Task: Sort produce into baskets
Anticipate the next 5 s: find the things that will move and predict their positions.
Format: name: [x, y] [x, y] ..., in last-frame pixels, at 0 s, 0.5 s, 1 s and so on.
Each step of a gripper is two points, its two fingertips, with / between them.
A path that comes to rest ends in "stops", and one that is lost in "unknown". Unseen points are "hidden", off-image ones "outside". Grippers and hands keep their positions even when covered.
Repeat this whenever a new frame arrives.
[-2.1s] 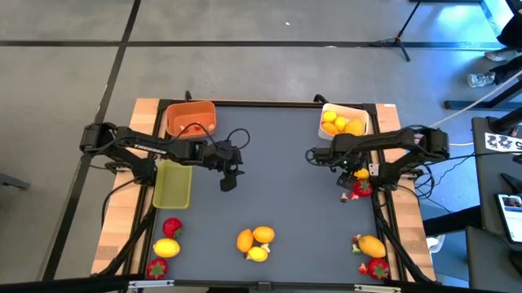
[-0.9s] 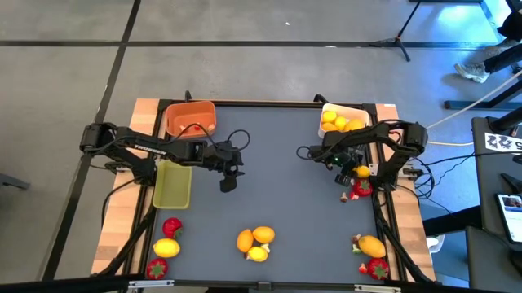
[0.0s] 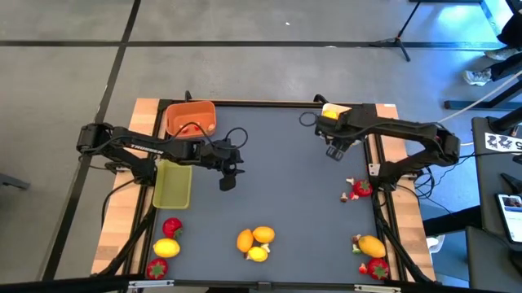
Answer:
robot's left gripper: [244, 163]/[244, 172] [244, 163]/[245, 171] [245, 163]/[246, 171] [246, 162]/[247, 171] [246, 162]/[247, 171] [245, 165]/[246, 173] [245, 165]/[246, 173] [246, 165]/[247, 173] [246, 169]/[247, 178] [250, 182]/[250, 191] [246, 194]/[247, 202]
robot's right gripper: [341, 142]/[346, 136] [337, 126]/[342, 121] [341, 116]/[346, 112] [346, 117]/[356, 109] [331, 125]/[339, 115] [299, 159]/[303, 148] [282, 196]/[282, 182] [276, 224]/[274, 208] [270, 226]/[269, 211] [269, 226]/[269, 212] [269, 239]/[268, 223]

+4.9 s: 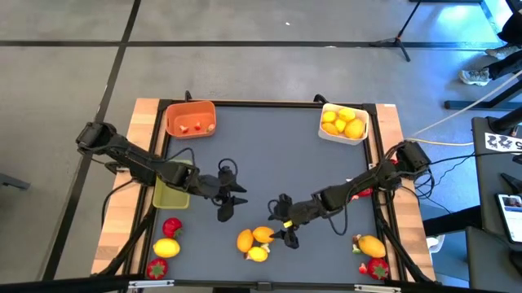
orange oval fruit: [263, 234] [261, 234] [258, 228] [262, 222] [286, 197] [319, 149] [331, 125] [330, 124] [329, 125] stops
robot's right gripper: [269, 236]/[268, 220] [268, 242]/[266, 227] [265, 234]/[263, 222] [267, 229]/[266, 223] [290, 208]/[290, 201] [326, 154]/[331, 148] [335, 127]/[340, 123] [330, 119]/[338, 115] [330, 120]/[340, 115] [315, 134]/[322, 127] [302, 175]/[305, 162]

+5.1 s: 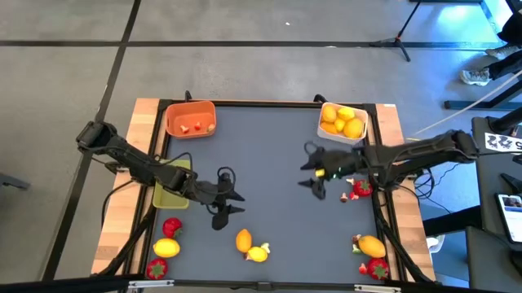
orange oval fruit: [244, 240] [244, 240] [244, 240] [244, 240] [245, 239] [246, 246] [239, 251] [228, 260] [229, 265] stops
robot's left gripper: [245, 201]/[244, 210] [250, 217]/[247, 231] [249, 232]/[245, 246] [247, 234]/[243, 246] [248, 231]/[247, 235] [249, 209]/[248, 213] [247, 212]/[246, 220] [237, 239]/[230, 253] [229, 254]/[222, 268] [235, 253]/[229, 268] [237, 261]/[231, 275]
robot's right gripper: [298, 183]/[301, 169] [289, 213]/[288, 198] stops

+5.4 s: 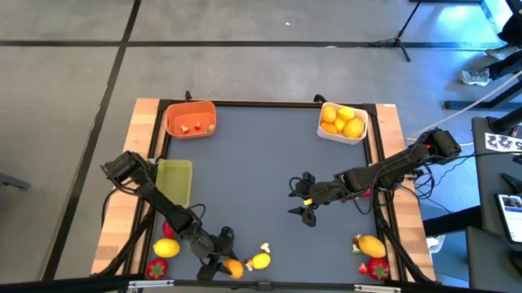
orange oval fruit: [232, 268] [233, 256] [249, 214] [257, 198] [262, 194] [263, 193] [263, 193] [264, 192] [271, 185] [290, 164] [330, 125]
robot's left gripper: [235, 261]/[230, 272] [233, 252]/[229, 262] [250, 207]/[249, 218] [260, 192]/[260, 203] [263, 189]/[264, 200] [263, 188]/[264, 198] [263, 187]/[264, 199] [263, 187]/[265, 199] [262, 186]/[263, 201] [249, 184]/[251, 198] [250, 185]/[252, 199]
robot's right gripper: [288, 211]/[289, 196] [288, 211]/[289, 196] [276, 199]/[278, 185] [270, 205]/[271, 191] [266, 205]/[266, 190] [263, 202]/[263, 190] [263, 202]/[263, 190] [263, 202]/[263, 191] [264, 200]/[264, 189] [288, 171]/[293, 161] [326, 135]/[335, 128]

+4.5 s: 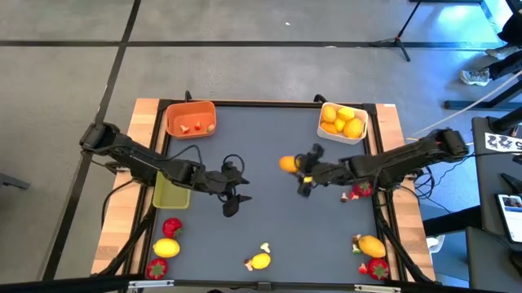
orange oval fruit: [290, 164] [330, 125] [335, 121] [338, 123] stops
robot's left gripper: [249, 184]/[251, 198] [250, 185]/[252, 199] [250, 185]/[252, 199] [250, 185]/[252, 199] [250, 185]/[252, 199] [250, 185]/[253, 199] [251, 189]/[253, 203] [238, 216]/[234, 232] [191, 243]/[188, 260] [178, 245]/[175, 262] [170, 240]/[166, 256]
robot's right gripper: [288, 171]/[293, 161] [326, 135]/[335, 128] [337, 127]/[347, 122] [337, 128]/[347, 122] [336, 131]/[350, 122] [320, 141]/[332, 129] [288, 189]/[289, 172] [284, 196]/[285, 179] [284, 192]/[285, 175] [286, 192]/[287, 174] [285, 189]/[288, 171]

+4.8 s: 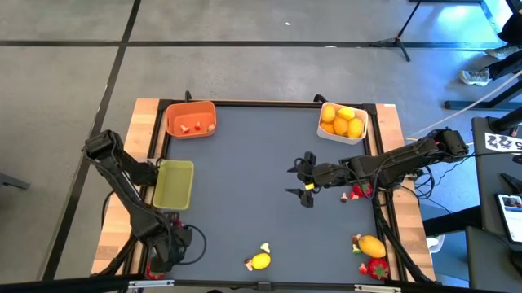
large yellow lemon: hidden hidden hidden hidden hidden [225, 201] [246, 194] [266, 188] [269, 186] [278, 178] [299, 156]
robot's left gripper: [173, 238]/[170, 255] [168, 240]/[164, 257] [167, 241]/[165, 258] [169, 244]/[168, 256] [182, 239]/[181, 252] [209, 210]/[209, 222] [247, 188]/[248, 201] [264, 180]/[267, 193] [266, 179]/[269, 193] [256, 175]/[260, 194] [241, 175]/[245, 192]
robot's right gripper: [286, 189]/[288, 172] [285, 189]/[288, 171] [286, 189]/[288, 171] [286, 189]/[288, 171] [287, 193]/[288, 175] [285, 194]/[286, 176] [276, 198]/[274, 179] [271, 199]/[267, 180] [270, 197]/[267, 183] [272, 194]/[270, 180] [294, 169]/[297, 156]

